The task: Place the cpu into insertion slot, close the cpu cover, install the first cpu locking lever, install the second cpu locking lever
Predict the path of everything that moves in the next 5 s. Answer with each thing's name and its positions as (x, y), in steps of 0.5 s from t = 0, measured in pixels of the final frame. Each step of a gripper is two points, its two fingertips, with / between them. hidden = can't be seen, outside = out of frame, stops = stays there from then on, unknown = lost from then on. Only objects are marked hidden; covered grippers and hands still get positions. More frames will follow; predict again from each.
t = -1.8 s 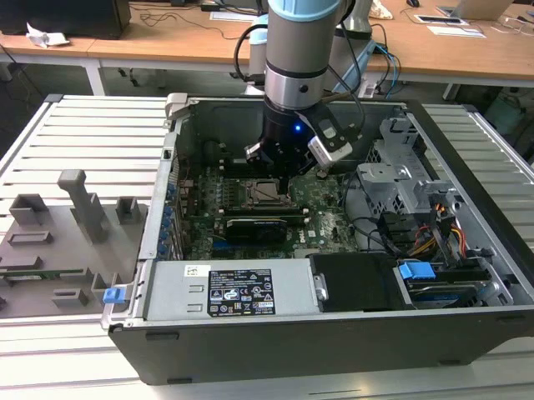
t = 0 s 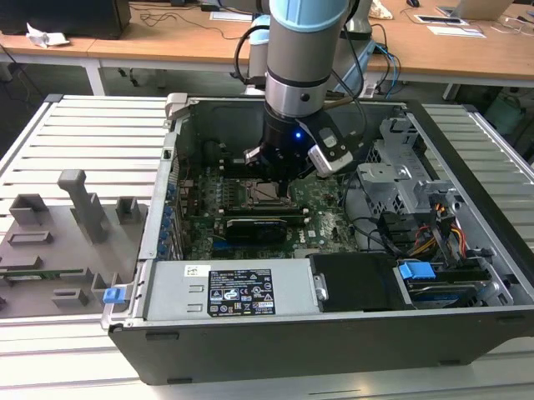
gripper: (281, 197)/(281, 197) (276, 195)/(275, 195) (267, 197)/(266, 197) (260, 201)/(260, 202) (260, 202)/(260, 202) (259, 203)/(258, 203) (255, 205)/(254, 205) stops

